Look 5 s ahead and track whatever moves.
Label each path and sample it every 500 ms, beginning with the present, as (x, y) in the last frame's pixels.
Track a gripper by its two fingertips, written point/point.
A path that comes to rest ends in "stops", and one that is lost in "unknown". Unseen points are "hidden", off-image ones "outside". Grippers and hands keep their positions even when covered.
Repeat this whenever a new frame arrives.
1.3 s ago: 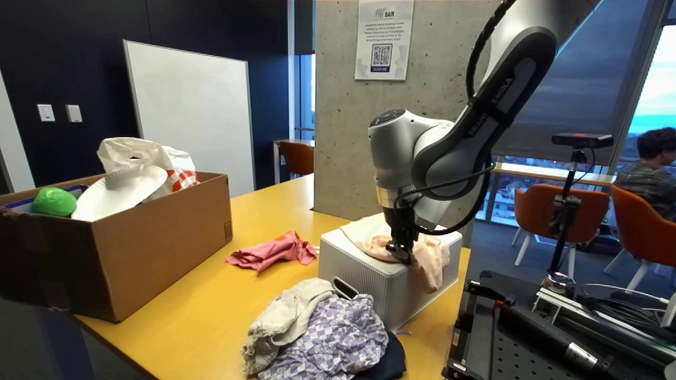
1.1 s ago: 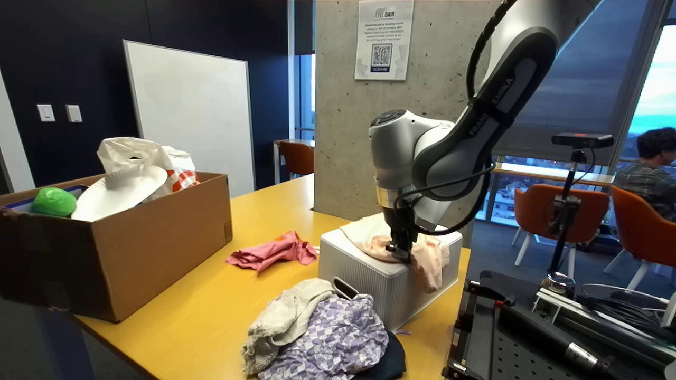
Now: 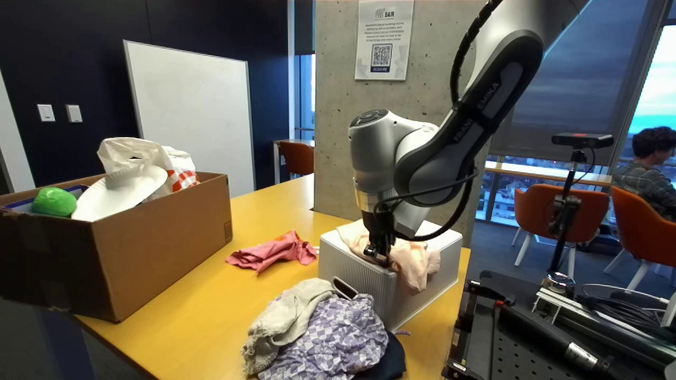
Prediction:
peach cloth: (391, 251) (386, 253) (384, 253) (372, 220) (369, 206) (371, 207) (371, 213) stops
gripper: (385, 263)/(384, 264) (378, 266)/(378, 267) (371, 258)/(371, 259) (369, 192)/(369, 193) (383, 157)/(382, 158) (372, 182)/(372, 183) (372, 198)/(372, 198) (386, 215)/(386, 215) (399, 209)/(390, 216) (415, 199)/(397, 211) (409, 204)/(391, 214)

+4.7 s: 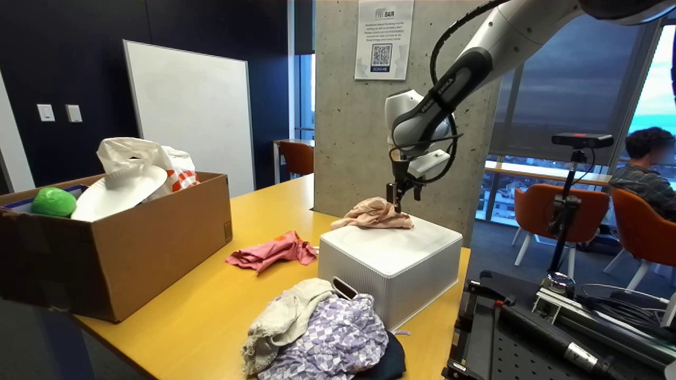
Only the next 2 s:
gripper: (416, 200)/(399, 212) (404, 205)/(386, 215) (404, 212)/(384, 221) (403, 218)/(383, 226) (400, 222)/(380, 229)

